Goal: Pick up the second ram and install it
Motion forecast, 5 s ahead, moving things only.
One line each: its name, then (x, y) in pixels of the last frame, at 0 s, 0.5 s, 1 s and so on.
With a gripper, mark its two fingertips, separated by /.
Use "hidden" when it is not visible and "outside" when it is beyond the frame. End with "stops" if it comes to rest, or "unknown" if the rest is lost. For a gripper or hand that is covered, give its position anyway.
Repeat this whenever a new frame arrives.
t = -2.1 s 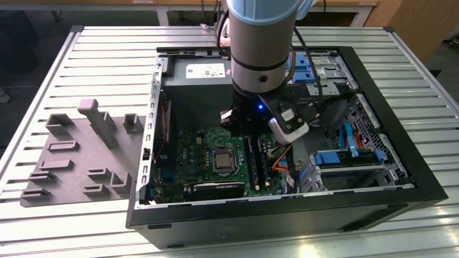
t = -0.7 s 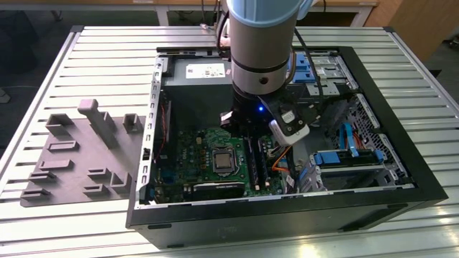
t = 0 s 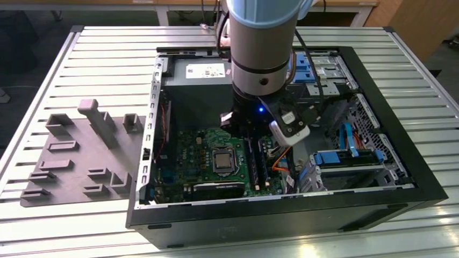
gripper: (255, 146)/(255, 146) (255, 147)/(255, 147) (255, 147)/(255, 147) (255, 148)/(255, 148) (256, 149)/(255, 149) (256, 150)/(256, 150) (256, 152)/(256, 152) (256, 153)/(256, 153) (257, 155)/(256, 155) (257, 157)/(257, 157) (257, 159)/(257, 159)

